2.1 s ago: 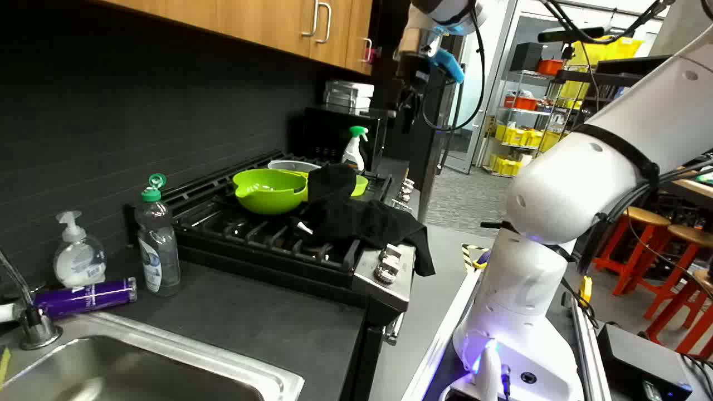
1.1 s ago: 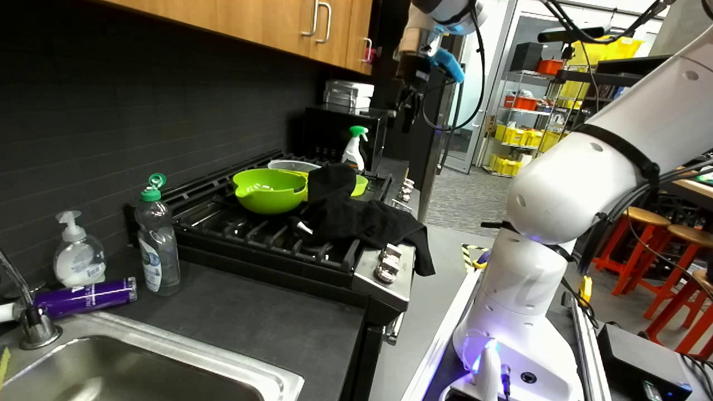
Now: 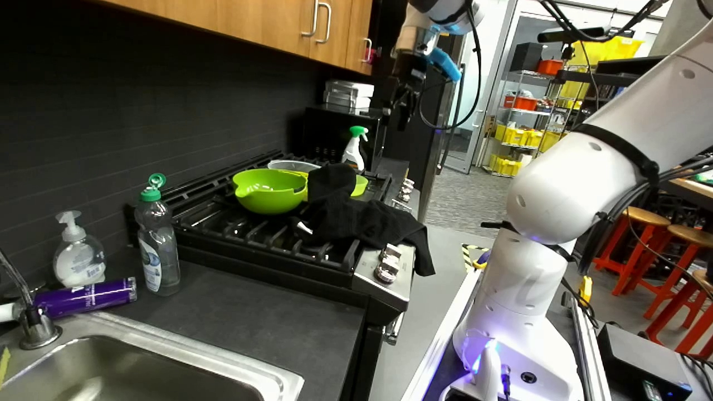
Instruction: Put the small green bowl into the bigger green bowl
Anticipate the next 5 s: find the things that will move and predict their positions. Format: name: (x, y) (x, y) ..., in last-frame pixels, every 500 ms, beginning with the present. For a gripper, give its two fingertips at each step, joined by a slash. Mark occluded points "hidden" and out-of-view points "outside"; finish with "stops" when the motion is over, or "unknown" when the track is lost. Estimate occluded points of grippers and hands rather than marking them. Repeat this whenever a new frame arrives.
black robot gripper: (385, 121)/(401, 129) (367, 107)/(387, 116) (367, 107)/(388, 116) (345, 101)/(370, 112) (350, 93)/(377, 106) (365, 109)/(390, 120) (362, 141)/(385, 147) (364, 155)/(387, 160) (368, 173)/(391, 176) (364, 181)/(389, 184) (362, 181)/(381, 184)

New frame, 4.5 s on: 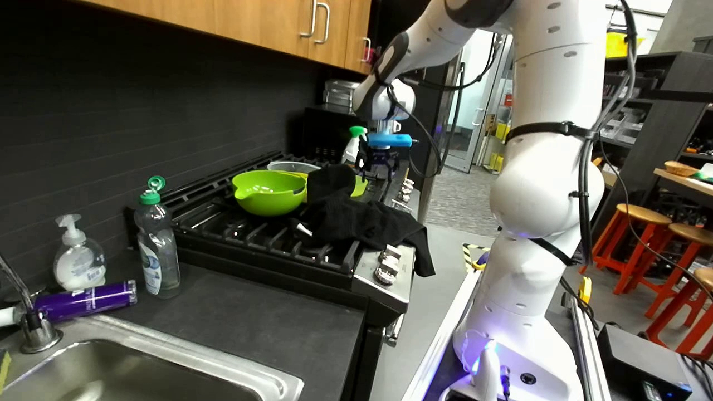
small green bowl: (348, 185) (346, 184) (345, 183) (344, 181) (342, 172) (341, 163) (338, 154) (332, 147) (326, 140) (319, 139) (309, 152)
black robot gripper: (363, 182)/(389, 185) (362, 181)/(380, 184) (361, 181)/(371, 183) (360, 178)/(364, 180) (358, 168)/(362, 170) (356, 158)/(361, 160) (354, 149)/(358, 151) (347, 142)/(351, 144) (340, 136)/(344, 138) (333, 135)/(337, 137) (323, 147)/(328, 150)

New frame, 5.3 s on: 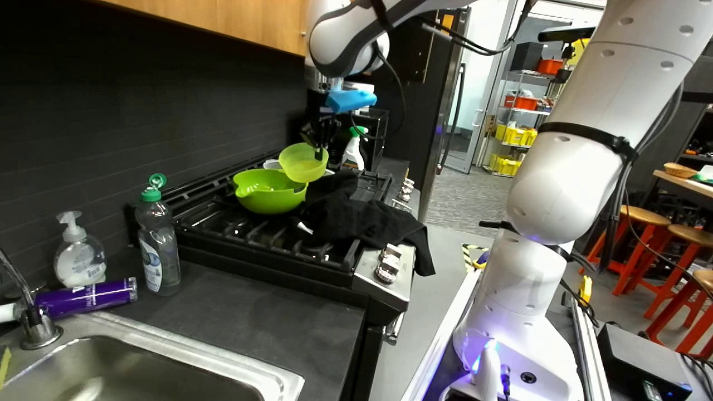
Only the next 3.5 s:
small green bowl: (303, 163) (296, 164) (285, 167) (270, 171) (269, 193) stops
black robot gripper: (316, 157)/(321, 159) (310, 158)/(314, 160) (300, 162)/(304, 164) (283, 163)/(289, 165) (273, 158)/(290, 159) (295, 149)/(318, 152) (321, 149)/(348, 153) (340, 153)/(367, 160)

